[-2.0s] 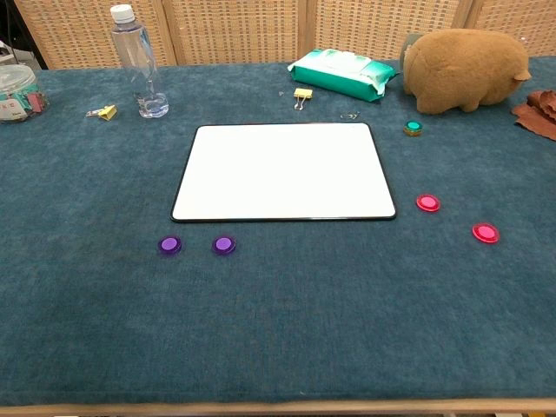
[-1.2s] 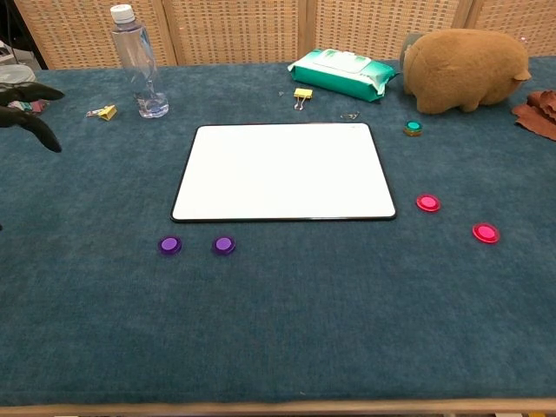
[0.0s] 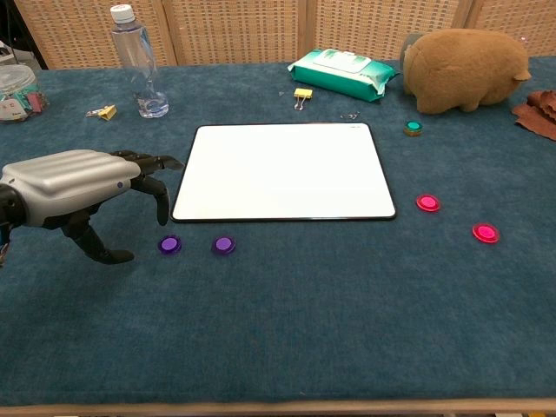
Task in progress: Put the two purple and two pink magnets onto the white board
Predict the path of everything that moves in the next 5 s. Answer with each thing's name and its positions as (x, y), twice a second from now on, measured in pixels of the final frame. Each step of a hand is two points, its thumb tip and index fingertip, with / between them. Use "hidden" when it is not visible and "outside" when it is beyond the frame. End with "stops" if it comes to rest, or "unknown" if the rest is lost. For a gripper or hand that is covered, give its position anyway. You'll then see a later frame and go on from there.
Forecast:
purple round magnet: (169, 245) (169, 245) (170, 244) (173, 242) (175, 235) (179, 208) (195, 172) (216, 157) (224, 165) stops
left robot hand: (132, 255)/(162, 223) (141, 258)/(169, 228) (155, 257)/(182, 229) (165, 254)/(186, 234) (168, 247)/(186, 230) (173, 220)/(188, 202) (191, 183)/(203, 166) (211, 169)/(227, 145) (204, 195)/(236, 157) (180, 243)/(218, 214) (198, 257)/(236, 228)

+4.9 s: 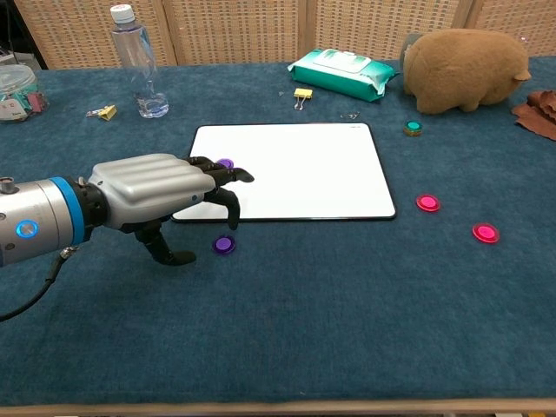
purple round magnet: (223, 245) (223, 245) (223, 245) (224, 245) (220, 244) (217, 202) (219, 177) (223, 181) (224, 188) stops
left robot hand: (195, 257)/(233, 228) (209, 257)/(247, 228) (215, 259)/(250, 234) (218, 257)/(248, 235) (215, 257)/(235, 242) (213, 215)/(230, 200) (217, 189)/(231, 173) (217, 193)/(237, 164) (201, 199)/(248, 119) outside outside

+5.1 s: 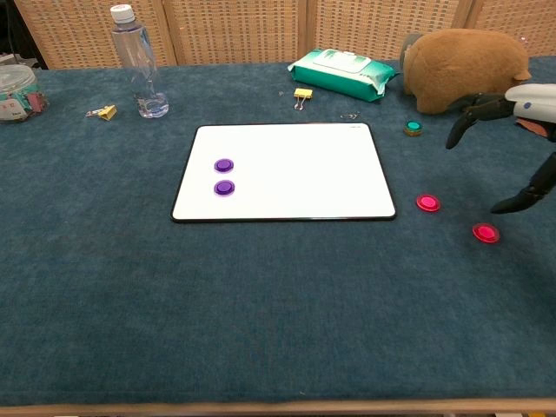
pink round magnet: (427, 202) (427, 202) (427, 202) (427, 202) (427, 202) (427, 202) (426, 201) (425, 198) (404, 186) (355, 161) (334, 159)
right robot hand: (493, 210)/(449, 147) (447, 205)/(421, 163) (447, 201)/(430, 169) (444, 208)/(430, 178) (438, 213)/(424, 184) (434, 215)/(420, 187) (429, 211)/(419, 189) (427, 209)/(418, 190) (404, 197)/(397, 178) (356, 172)/(351, 155) (338, 174)/(326, 140)

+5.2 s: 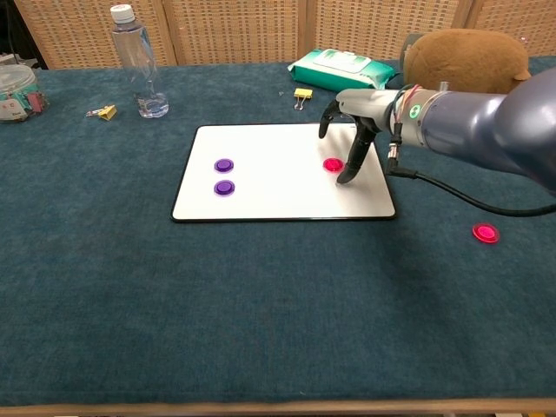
pink round magnet: (486, 233) (486, 233) (486, 233) (486, 233) (486, 233) (486, 233) (486, 233) (486, 233) (488, 233) (470, 215) (397, 187)
right robot hand: (339, 182)/(321, 136) (364, 185)/(341, 141) (427, 210)/(397, 167) (475, 231)/(448, 191) (491, 241)/(470, 207) (493, 244)/(473, 215) (493, 245)/(476, 218) (491, 247)/(477, 222) (492, 247)/(481, 223) (473, 228)/(464, 204) (401, 202)/(392, 178)

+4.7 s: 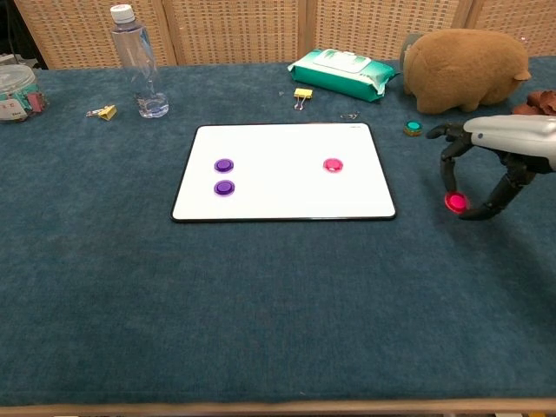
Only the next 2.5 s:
pink round magnet: (457, 202) (368, 183) (328, 186) (318, 189) stops
right robot hand: (460, 216)/(452, 191) (371, 197)/(364, 174) (331, 198)/(326, 177) (323, 198)/(316, 178) (322, 187)/(312, 175) (369, 175)/(342, 134)

